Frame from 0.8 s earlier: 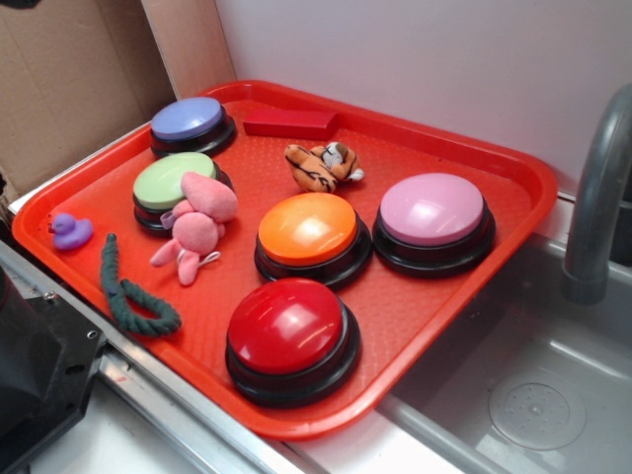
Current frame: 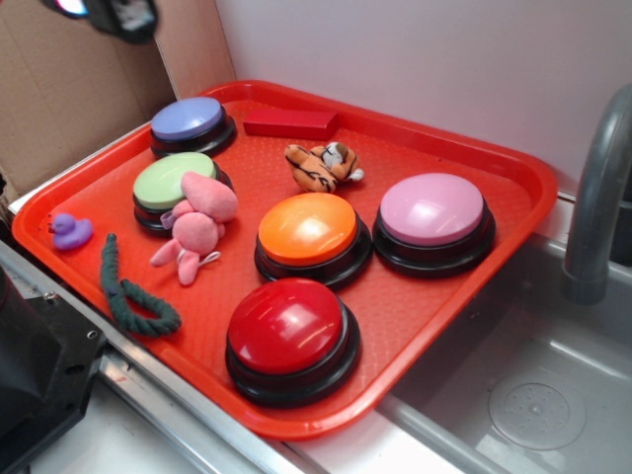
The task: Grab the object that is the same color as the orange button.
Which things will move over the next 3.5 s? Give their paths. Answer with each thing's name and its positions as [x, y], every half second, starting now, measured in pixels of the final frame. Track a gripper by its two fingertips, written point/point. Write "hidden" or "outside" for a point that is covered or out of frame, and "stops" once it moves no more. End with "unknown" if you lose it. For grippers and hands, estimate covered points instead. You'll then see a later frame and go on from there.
orange plush tiger: [323, 166] [323, 166] [323, 166] [324, 167] [326, 166] [324, 163] [314, 162] [280, 90]
robot's right gripper: [89, 21]/[138, 38] [203, 69]/[260, 85] [252, 116]/[308, 127] [276, 161]/[332, 169] [288, 184]/[340, 194] [297, 181]/[337, 187] [293, 181]/[318, 186] [243, 97]/[267, 101]

